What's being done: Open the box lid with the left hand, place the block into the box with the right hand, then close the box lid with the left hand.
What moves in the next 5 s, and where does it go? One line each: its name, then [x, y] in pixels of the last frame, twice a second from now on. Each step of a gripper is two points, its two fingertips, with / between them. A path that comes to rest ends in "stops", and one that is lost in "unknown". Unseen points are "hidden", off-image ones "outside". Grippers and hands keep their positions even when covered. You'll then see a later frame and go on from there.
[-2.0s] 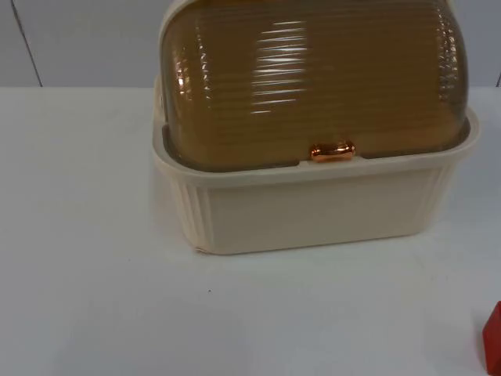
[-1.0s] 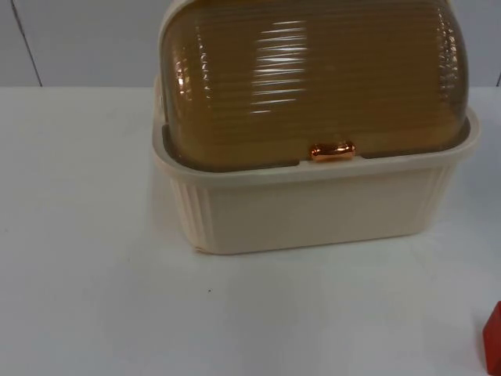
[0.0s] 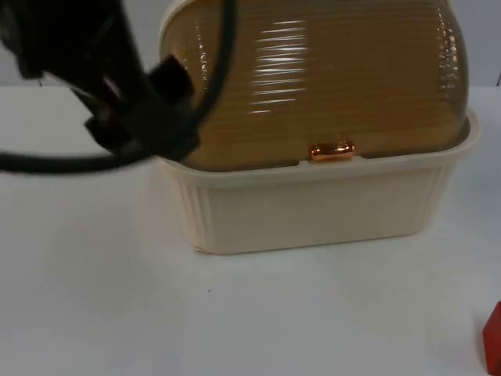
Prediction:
translucent amber box lid: [315, 82] [315, 82] [315, 82] [315, 82] [315, 82] [315, 82] [315, 82] [315, 81] [314, 77] [314, 72] [314, 62]
left gripper: [105, 132]/[174, 77] [229, 125]/[296, 102] [276, 138]/[339, 117] [295, 137]/[357, 120] [315, 137]/[374, 123] [325, 143]/[383, 132] [312, 151]/[367, 142] [312, 158]/[362, 150] [313, 148]/[353, 141] [313, 137]/[344, 132] [308, 117]/[332, 112]

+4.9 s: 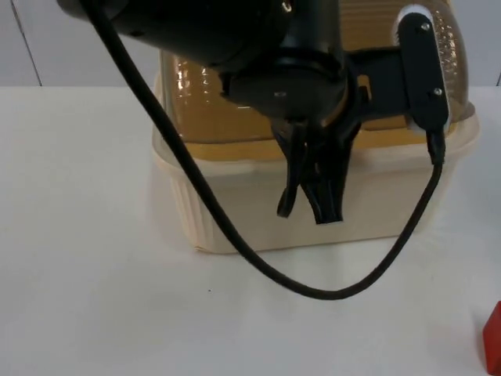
translucent amber box lid: [314, 68] [312, 39] [311, 23] [310, 26] stops
left gripper: [313, 129]/[337, 125] [286, 66]/[315, 59] [258, 23]/[288, 14] [239, 16]/[268, 6] outside outside outside outside outside outside outside

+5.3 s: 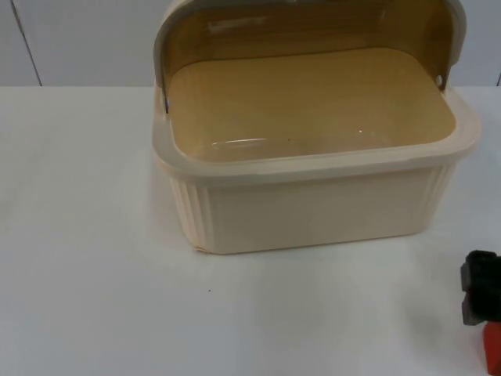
red block: [496, 338] [498, 341] hidden hidden hidden hidden hidden hidden [335, 77] [322, 111] [318, 116]
right gripper: [469, 316]/[499, 321] [482, 327]/[499, 332] [498, 284]/[499, 284] outside outside outside outside outside [326, 78]/[347, 59] [312, 123]/[328, 98] [308, 127]/[323, 103]

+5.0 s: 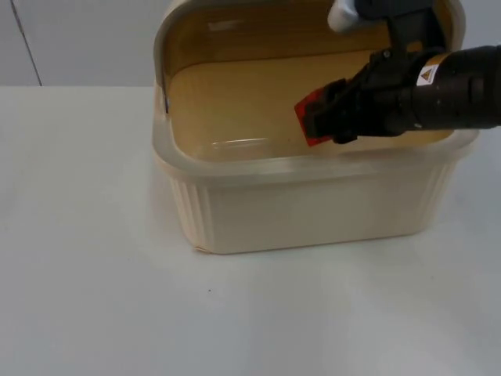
right gripper: [308, 127]/[323, 103] [294, 128]/[297, 107] [316, 68]/[321, 47] outside outside outside outside outside outside outside outside

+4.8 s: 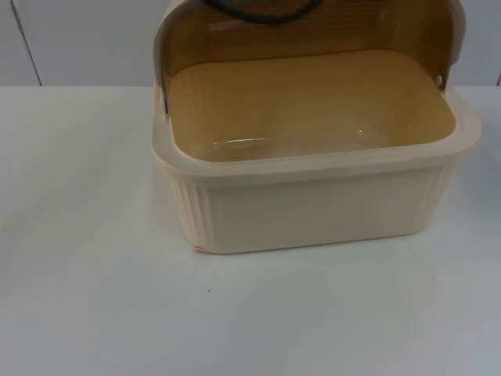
translucent amber box lid: [308, 30] [308, 30] [308, 30] [308, 30] [308, 30] [311, 49] [313, 68] [314, 78] [315, 82] stops
left gripper: outside outside outside outside outside outside [329, 118]/[344, 108] [329, 89]/[343, 79] [329, 67]/[342, 58] outside outside

